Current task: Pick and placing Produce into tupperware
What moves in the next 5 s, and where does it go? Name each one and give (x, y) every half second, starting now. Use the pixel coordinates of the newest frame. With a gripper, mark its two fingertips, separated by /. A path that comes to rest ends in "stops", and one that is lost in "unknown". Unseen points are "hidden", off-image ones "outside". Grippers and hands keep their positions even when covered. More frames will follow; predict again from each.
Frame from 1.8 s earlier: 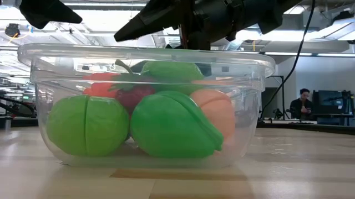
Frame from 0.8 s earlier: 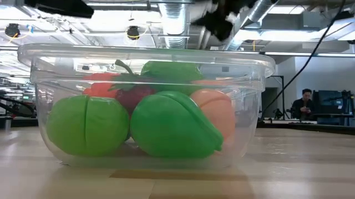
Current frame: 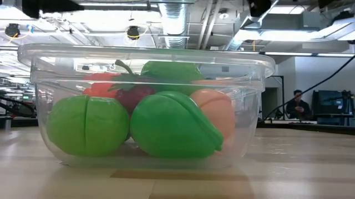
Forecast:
robot's left gripper: (84, 11)/outside outside outside outside (104, 5)/outside (98, 21)/(94, 7) (97, 36)/(94, 25) (95, 33)/(89, 22) (96, 48)/(91, 40) (95, 52)/(94, 50) (95, 53)/(94, 49)
robot's right gripper: outside outside outside outside outside outside/(282, 11) (307, 7)/(284, 28) (315, 7)/(290, 28) (318, 22)/(293, 42) (311, 38)/(289, 57) (311, 39)/(289, 58)

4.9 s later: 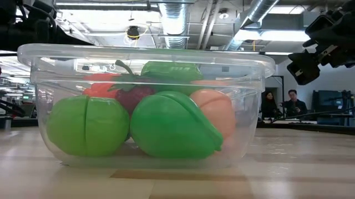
robot's right gripper: (311, 39)/(289, 58) (311, 39)/(289, 58) (311, 39)/(289, 58) (311, 39)/(289, 58) (306, 34)/(283, 44) (284, 62)/(273, 69) (283, 65)/(272, 71) stops

